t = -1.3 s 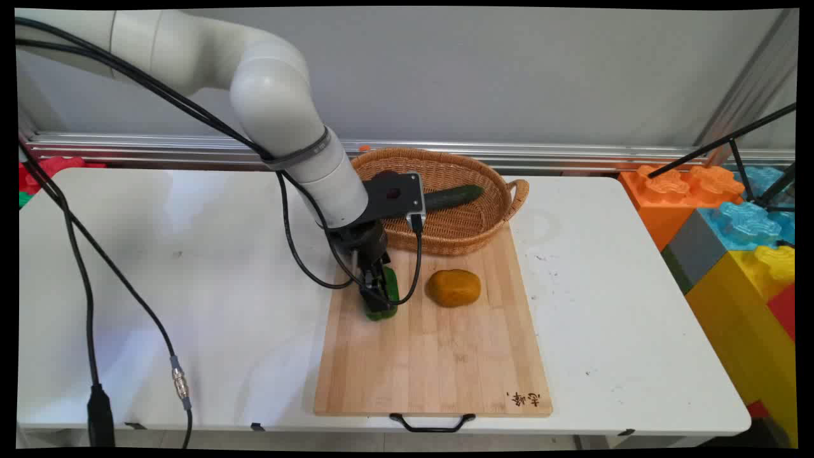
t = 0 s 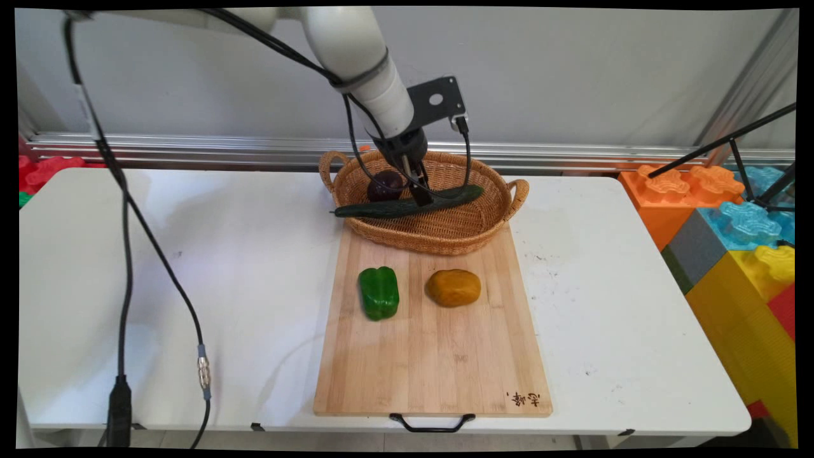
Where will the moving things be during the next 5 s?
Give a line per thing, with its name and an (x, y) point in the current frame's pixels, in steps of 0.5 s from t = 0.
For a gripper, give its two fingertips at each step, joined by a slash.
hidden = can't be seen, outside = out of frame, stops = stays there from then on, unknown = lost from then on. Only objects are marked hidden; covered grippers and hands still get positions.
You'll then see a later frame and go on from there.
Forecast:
long dark green cucumber: (410, 204) (410, 204) (410, 204) (414, 188) (418, 173) (427, 162) (434, 203) (415, 264) (409, 299) (407, 328) (412, 339)
black robot gripper: (427, 206)/(418, 191) (433, 207)/(425, 191) (439, 209)/(431, 192) (446, 194)/(438, 177) (452, 179)/(445, 162) (464, 169)/(456, 151) (469, 217)/(465, 195) (445, 281)/(448, 256) (431, 319)/(437, 293) (421, 351)/(428, 323) (419, 364)/(428, 334)

